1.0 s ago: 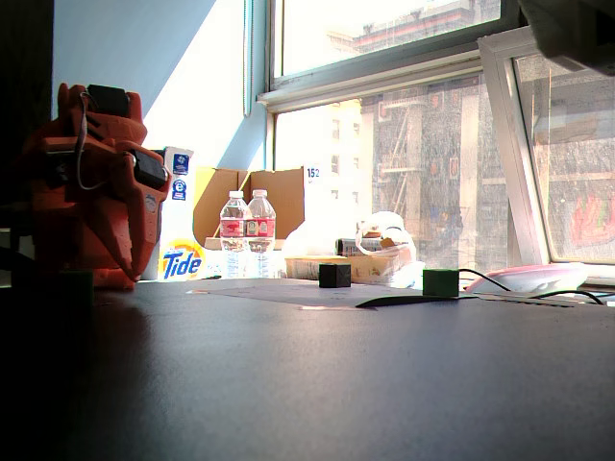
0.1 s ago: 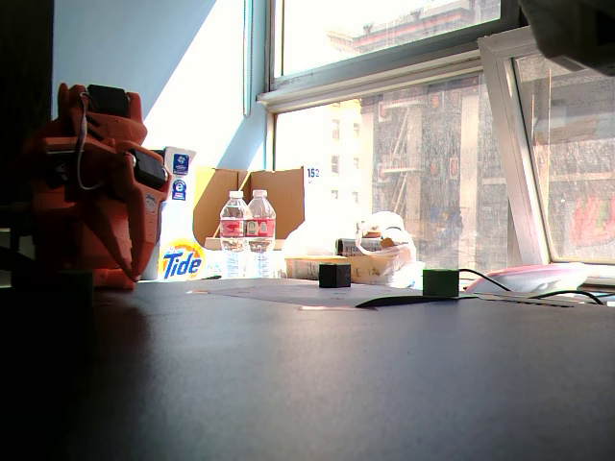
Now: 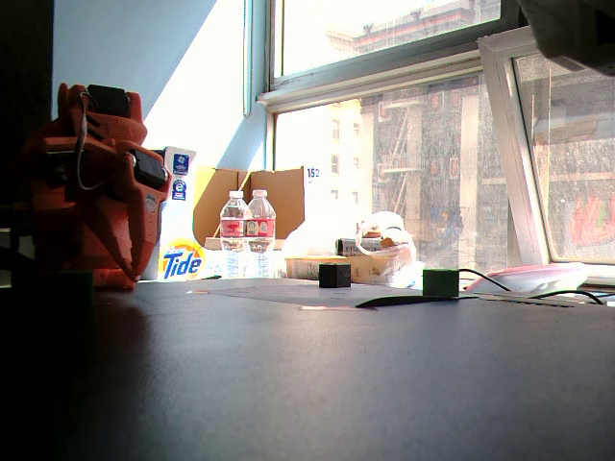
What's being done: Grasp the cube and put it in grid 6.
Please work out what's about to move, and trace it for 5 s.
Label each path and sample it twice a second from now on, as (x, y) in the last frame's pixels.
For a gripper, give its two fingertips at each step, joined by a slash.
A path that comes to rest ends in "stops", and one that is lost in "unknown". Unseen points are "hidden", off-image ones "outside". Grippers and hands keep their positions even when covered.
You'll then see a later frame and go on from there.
green cube: (73, 289) (73, 289) (73, 289) (73, 289) (73, 289) (73, 289) (79, 268) (214, 156) (299, 149) (297, 244) (297, 282)
orange robot gripper: (134, 280)/(138, 279) (145, 281)/(150, 277) (167, 120)/(210, 75) (104, 221)/(132, 214) (75, 280)/(98, 286) (72, 295)/(94, 302) (76, 279)/(98, 284) (209, 177)/(237, 168) (289, 167)/(331, 153) (279, 250)/(338, 242) (286, 255)/(376, 231)

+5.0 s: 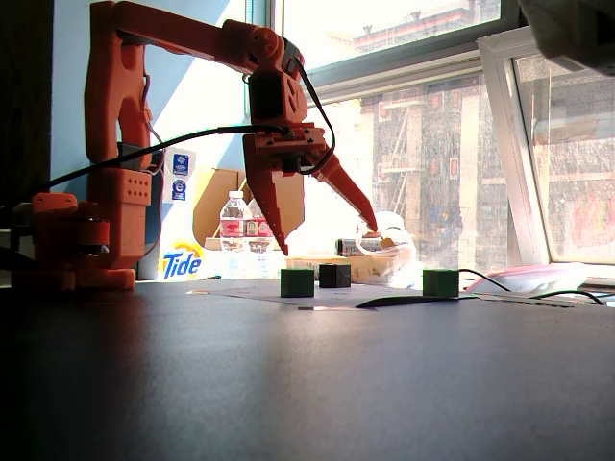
orange robot gripper: (286, 255)/(376, 231) (201, 246)/(261, 191) (146, 283)/(176, 254) (144, 287)/(149, 281) stops

